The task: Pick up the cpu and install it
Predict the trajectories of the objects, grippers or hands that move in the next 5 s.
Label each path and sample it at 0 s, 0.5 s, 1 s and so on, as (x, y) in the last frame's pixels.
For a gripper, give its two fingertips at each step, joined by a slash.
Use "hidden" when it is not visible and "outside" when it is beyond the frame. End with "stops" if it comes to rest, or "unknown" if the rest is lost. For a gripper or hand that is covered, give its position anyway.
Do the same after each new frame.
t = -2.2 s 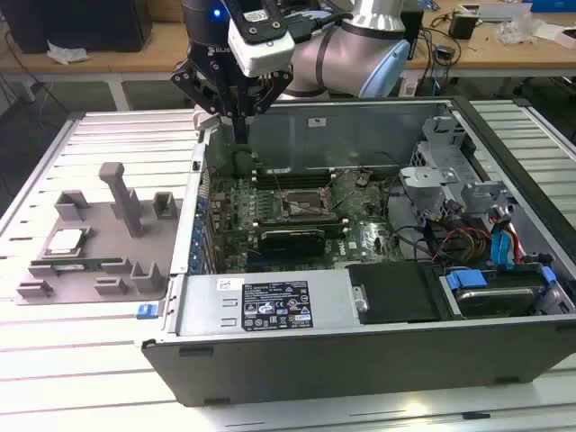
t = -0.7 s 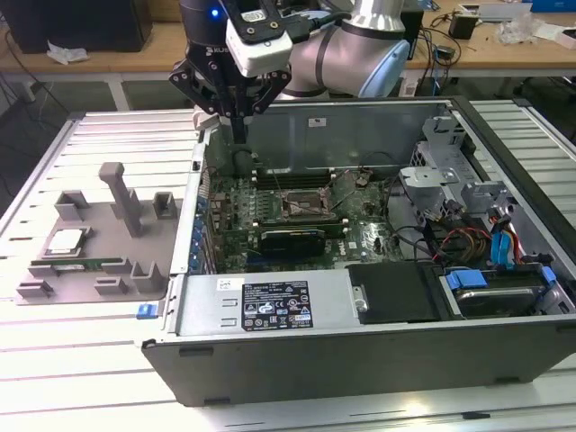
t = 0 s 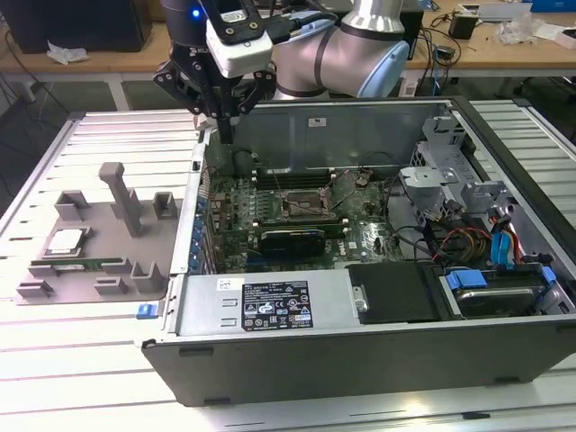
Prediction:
gripper: (228, 147)/(228, 147) (220, 147)/(220, 147) (212, 147)/(212, 147) (201, 148)/(201, 148) (191, 148)/(191, 148) (177, 149)/(177, 149) (166, 149)/(165, 149) (153, 150)/(153, 150) (143, 153)/(143, 153) (133, 158)/(132, 158) (126, 162)/(126, 162)

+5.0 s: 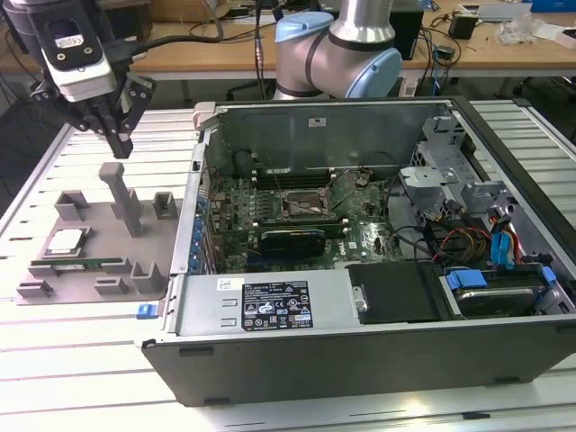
gripper: (126, 162)/(126, 162) (118, 167)/(118, 167) (108, 172)/(108, 172) (99, 177)/(98, 177) (87, 180)/(86, 180) (84, 182)/(83, 182) (79, 186)/(79, 186) (72, 192)/(71, 192) stops

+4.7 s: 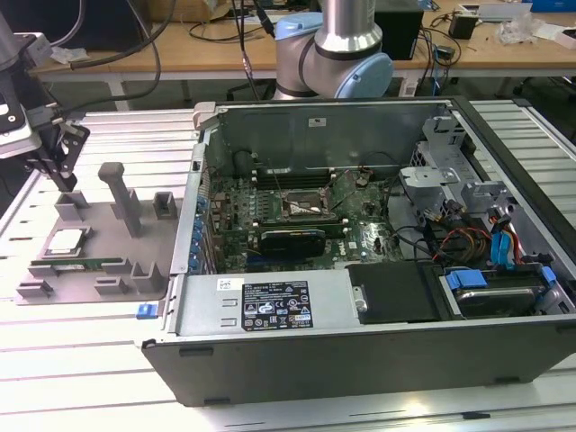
gripper: (71, 194)/(71, 194) (70, 194)/(70, 194) (66, 196)/(65, 196) (60, 198)/(59, 198) (58, 203)/(58, 203) (57, 209)/(57, 209) (57, 213)/(56, 213) (55, 217)/(55, 217) (54, 219)/(54, 219) (53, 222)/(53, 222) (52, 225)/(51, 225)

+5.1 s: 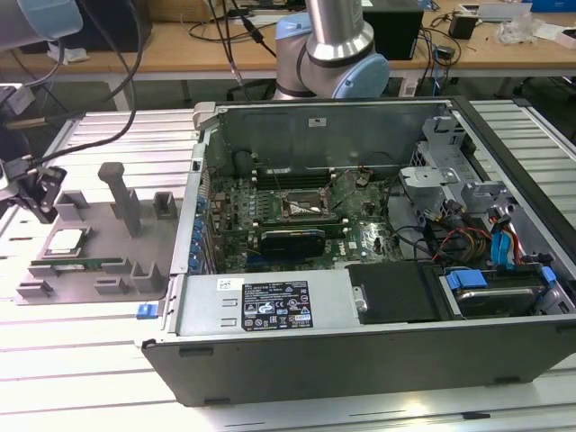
gripper: (52, 225)/(51, 225) (51, 227)/(50, 227) (50, 230)/(50, 230) (54, 236)/(54, 236) (61, 240)/(60, 240) (65, 242)/(65, 242) (66, 243)/(66, 243) (66, 243)/(65, 243) (72, 243)/(59, 243) (80, 242)/(49, 242) (82, 241)/(47, 242)

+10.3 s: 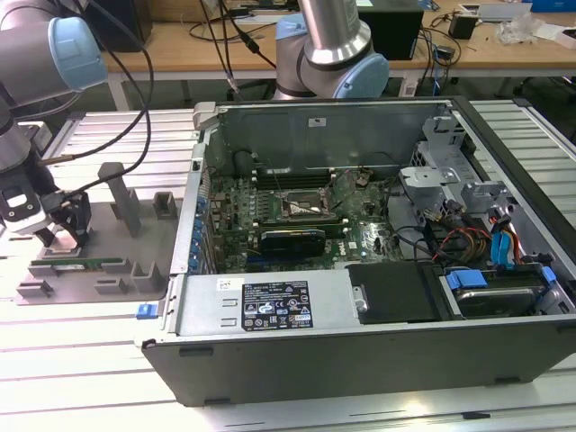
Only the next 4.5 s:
silver square CPU: (66, 241) (64, 239) (61, 236) (57, 230) (52, 225) (48, 219) (42, 211) (36, 203) (31, 195) (24, 187)
gripper: (83, 245)/(55, 247) (82, 244)/(54, 245) (79, 239)/(50, 241) (76, 235)/(47, 237) (73, 231)/(44, 233) (68, 223)/(38, 225) (63, 216)/(32, 218) (58, 208)/(26, 210) (53, 200)/(20, 202) (48, 192)/(15, 194)

